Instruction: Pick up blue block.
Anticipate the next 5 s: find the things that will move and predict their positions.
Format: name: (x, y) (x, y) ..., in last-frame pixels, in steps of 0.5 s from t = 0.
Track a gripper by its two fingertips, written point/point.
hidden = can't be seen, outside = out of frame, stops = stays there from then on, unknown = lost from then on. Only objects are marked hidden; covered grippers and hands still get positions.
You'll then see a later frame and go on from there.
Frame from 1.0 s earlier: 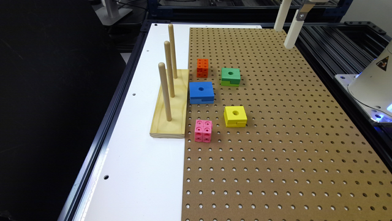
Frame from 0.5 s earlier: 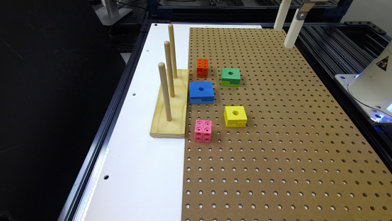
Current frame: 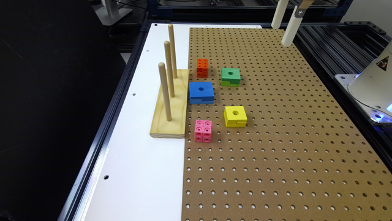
robot gripper: (285, 45)/(274, 28) (268, 48)/(259, 30) (252, 49)/(245, 31) (237, 50)/(232, 32) (224, 52)/(220, 34) (220, 58)/(217, 39) (217, 65)/(215, 46) (216, 74)/(214, 55) (214, 80)/(212, 60) (210, 85)/(208, 65) (206, 92)/(205, 71)

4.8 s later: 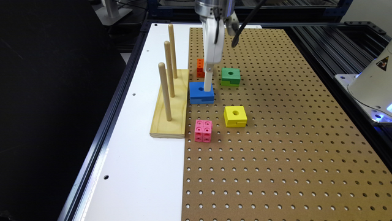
blue block: (202, 93) (202, 93) (202, 93) (202, 93) (202, 93) (202, 93) (202, 93) (202, 93) (201, 94) (201, 94) (202, 82)
robot gripper: (207, 90)/(206, 70) (204, 94)/(203, 73) (201, 98)/(200, 77) (200, 100)/(200, 79) (201, 102)/(201, 80) (203, 103)/(202, 82) (202, 105)/(201, 83) (200, 107)/(200, 85) (197, 106)/(197, 89) (197, 106)/(197, 89) (197, 95)/(198, 77)

